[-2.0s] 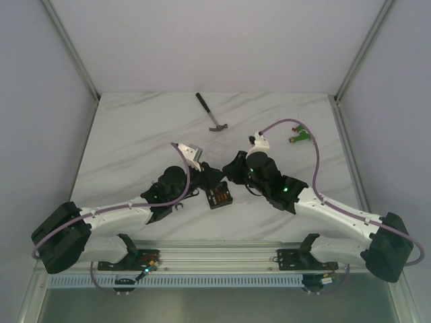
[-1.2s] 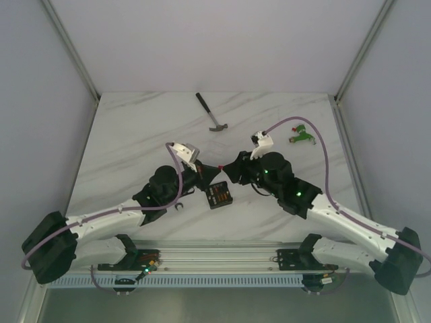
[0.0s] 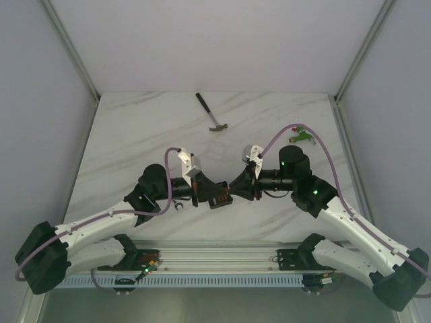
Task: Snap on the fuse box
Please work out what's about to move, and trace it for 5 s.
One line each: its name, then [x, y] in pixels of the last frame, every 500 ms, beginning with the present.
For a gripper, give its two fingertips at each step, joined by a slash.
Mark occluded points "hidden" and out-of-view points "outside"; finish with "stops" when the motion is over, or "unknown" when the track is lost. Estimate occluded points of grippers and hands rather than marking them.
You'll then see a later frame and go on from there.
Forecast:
small red fuse: [228, 189] [227, 190] [224, 183] hidden hidden hidden hidden hidden hidden hidden [219, 191]
robot's left gripper: [227, 191]/[227, 191] [228, 192]/[228, 192] [216, 176]/[221, 182] [185, 176]/[199, 179] [179, 183]/[197, 183] [179, 185]/[197, 184] [179, 185]/[197, 184] [180, 184]/[197, 183] [180, 184]/[197, 183] [183, 185]/[199, 185] [194, 190]/[202, 190]
robot's right gripper: [228, 191]/[228, 186] [227, 192]/[228, 191] [226, 184]/[226, 183] [219, 182]/[220, 181] [219, 187]/[220, 186] [220, 189]/[221, 188] [220, 189]/[221, 189] [219, 190]/[221, 189] [218, 191]/[223, 189] [217, 187]/[221, 185] [218, 187]/[220, 186]

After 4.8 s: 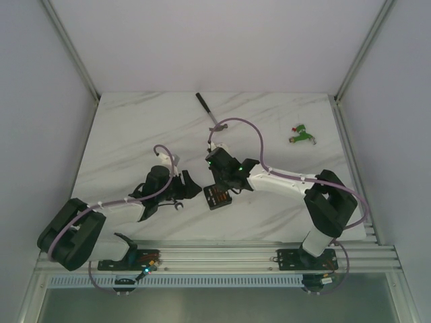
robot's left gripper: [190, 188]/[201, 188] [198, 192]/[204, 191] [200, 192]/[205, 191] [200, 192]/[205, 191] [204, 189]/[208, 189] [204, 190]/[206, 190] [204, 190]/[206, 190] [204, 190]/[206, 190] [194, 179]/[205, 179] [179, 175]/[197, 175] [176, 176]/[195, 176]
robot's right gripper: [218, 186]/[221, 185] [219, 187]/[220, 187] [219, 187]/[219, 187] [221, 189]/[221, 189] [220, 189]/[220, 189] [221, 190]/[221, 190] [221, 190]/[221, 190] [220, 188]/[220, 188] [226, 168]/[232, 167] [272, 138]/[287, 141] [282, 122]/[298, 128]

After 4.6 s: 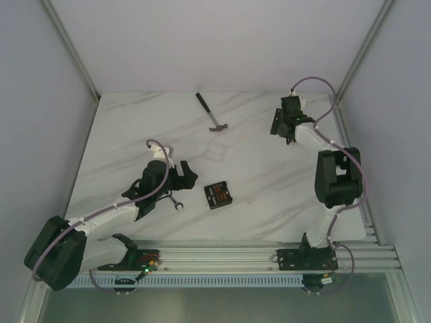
robot's right gripper: [276, 132]/[292, 136] [283, 125]/[298, 130] [285, 124]/[299, 130] [288, 126]/[295, 128] [282, 127]/[287, 129] [277, 141]/[282, 142] [278, 144]/[287, 145] [279, 142]/[288, 142] [280, 141]/[288, 140] stops

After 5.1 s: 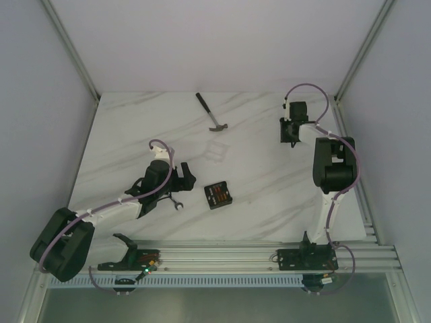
robot's left gripper: [175, 178]/[194, 178] [178, 179]/[196, 179] [188, 174]/[202, 174] [205, 169]/[210, 169] [208, 169]/[211, 169] [211, 172]/[214, 171] [213, 171]/[213, 171] [211, 166]/[211, 166] [208, 163]/[208, 163] stops
robot's right gripper: [283, 140]/[288, 140] [276, 147]/[280, 146] [248, 161]/[252, 160] [219, 172]/[222, 169] [214, 175]/[217, 172] [213, 176]/[216, 172] [213, 175]/[215, 172] [212, 175]/[219, 168] [216, 168]/[219, 165] [215, 163]/[216, 162] [214, 163]/[215, 162]

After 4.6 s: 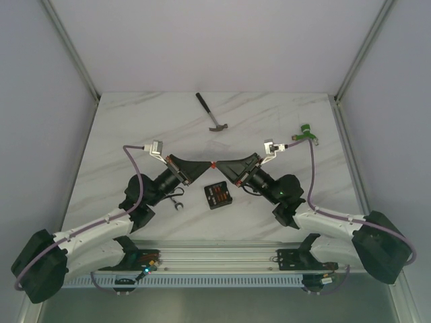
robot's left gripper: [211, 162]/[211, 162] [210, 161]/[210, 161] [200, 166]/[204, 165] [184, 178]/[201, 178] [187, 190]/[205, 190] [190, 189]/[206, 188] [190, 189]/[206, 187] [191, 189]/[206, 187] [191, 189]/[207, 187] [196, 191]/[206, 190] [198, 193]/[206, 191]
robot's right gripper: [216, 163]/[216, 162] [214, 162]/[214, 162] [212, 158]/[212, 158] [219, 169]/[219, 169] [222, 184]/[222, 184] [223, 186]/[223, 186] [223, 186]/[223, 186] [223, 186]/[223, 186] [220, 186]/[224, 184] [221, 186]/[222, 185] [222, 189]/[223, 189]

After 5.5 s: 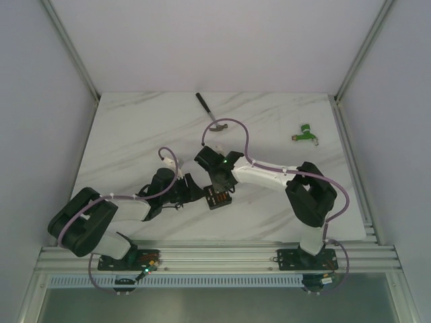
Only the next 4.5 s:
robot's left gripper: [199, 194]/[206, 193] [200, 195]/[206, 194] [200, 195]/[206, 193] [200, 195]/[206, 193] [200, 195]/[207, 194] [200, 195]/[206, 194] [201, 195]/[207, 194] [203, 191]/[209, 190] [208, 187]/[215, 185] [196, 169]/[209, 165]
robot's right gripper: [223, 190]/[223, 190] [223, 190]/[223, 190] [221, 190]/[224, 188] [222, 186]/[223, 185] [221, 186]/[221, 186] [223, 187]/[223, 187] [221, 186]/[221, 186] [222, 174]/[229, 172] [229, 162]/[241, 162] [225, 148]/[235, 149]

